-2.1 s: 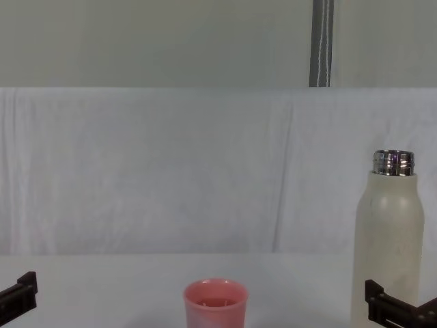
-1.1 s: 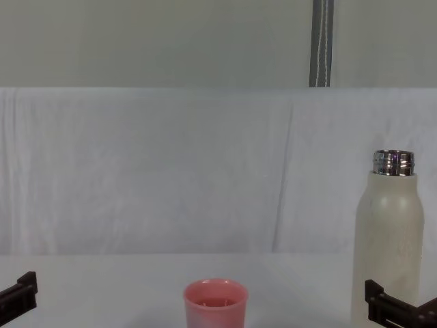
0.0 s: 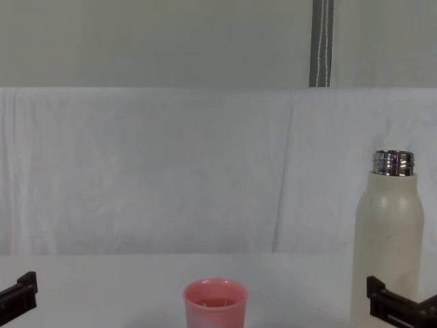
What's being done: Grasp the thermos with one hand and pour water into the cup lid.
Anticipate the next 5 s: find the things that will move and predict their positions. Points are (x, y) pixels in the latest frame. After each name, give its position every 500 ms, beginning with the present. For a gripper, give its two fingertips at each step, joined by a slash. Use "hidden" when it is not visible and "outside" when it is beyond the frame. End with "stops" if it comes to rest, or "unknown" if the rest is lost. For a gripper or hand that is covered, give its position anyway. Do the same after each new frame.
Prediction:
cream thermos bottle: (388, 249) (388, 249) (388, 249) (388, 249) (389, 247) (386, 247) (382, 247) (380, 247) (383, 242) (385, 227) (382, 211)
robot's right gripper: (369, 276)/outside (375, 265)/outside (374, 265)/outside (364, 261)/(425, 259) (361, 252)/(420, 250) (352, 246)/(409, 244) (340, 243)/(396, 241) (343, 243)/(396, 241) (344, 242)/(397, 240) (354, 207)/(408, 199) (350, 203)/(404, 191)

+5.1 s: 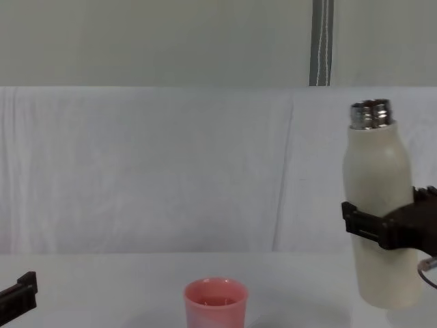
cream thermos bottle: (381, 208) (329, 192) (309, 211) (307, 227) (310, 237) (311, 244) (313, 249) (314, 247) (313, 245) stops
robot's right gripper: (342, 201)/(395, 185) (294, 201)/(337, 165) (279, 231)/(313, 182) (285, 248)/(310, 192) (293, 258)/(312, 199) (295, 273)/(310, 212) (296, 279)/(309, 218) (300, 274)/(312, 214) (296, 272)/(307, 212) stops

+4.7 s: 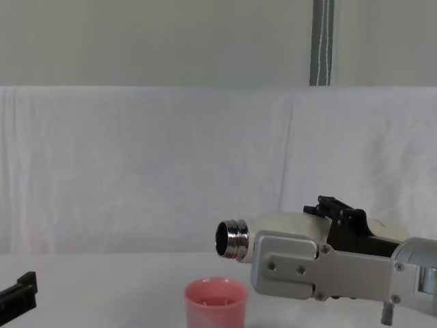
cream thermos bottle: (313, 243) (317, 243) (320, 242) (324, 241) (327, 240) (329, 240) (330, 238) (329, 233) (327, 230) (323, 230) (320, 231)
robot's right gripper: (298, 269)/(306, 210) (302, 271)/(308, 210) (305, 270)/(309, 209) (309, 268)/(312, 207) (310, 268)/(313, 207) (312, 268)/(314, 207) (314, 266)/(316, 205) (313, 260)/(315, 200) (311, 258)/(312, 197) stops

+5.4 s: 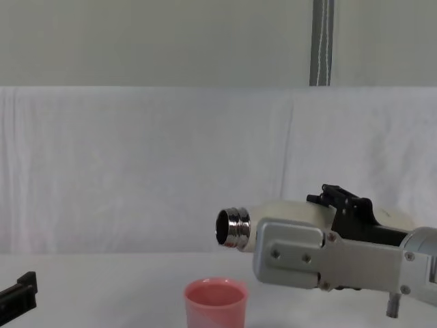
cream thermos bottle: (317, 232) (313, 226) (319, 212) (346, 189) (358, 185) (378, 203) (386, 225) (381, 239) (378, 242) stops
robot's right gripper: (299, 260)/(309, 199) (293, 250)/(309, 189) (293, 231)/(324, 177) (311, 194)/(359, 161) (319, 186)/(370, 162) (342, 198)/(395, 185) (348, 217)/(401, 211) (344, 233)/(397, 229) (340, 236)/(393, 232) (341, 239)/(393, 235) (341, 239)/(393, 236)

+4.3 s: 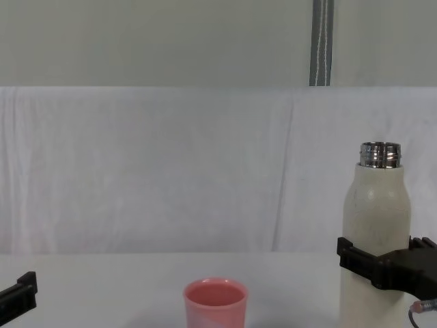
robot's right gripper: (340, 237)/(392, 234) (341, 240)/(393, 236) (341, 240)/(393, 237) (341, 240)/(393, 237) (340, 240)/(395, 237) (340, 240)/(395, 236) (344, 239)/(399, 236) (342, 243)/(397, 239) (344, 246)/(399, 242) (350, 247)/(407, 243) (362, 254)/(421, 247)

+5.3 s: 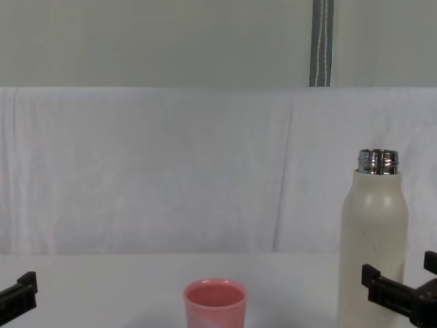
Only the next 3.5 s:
robot's right gripper: (363, 265)/(423, 256) (348, 292)/(408, 279) (317, 314)/(376, 299) (310, 323)/(370, 308) (311, 327)/(370, 313) stops

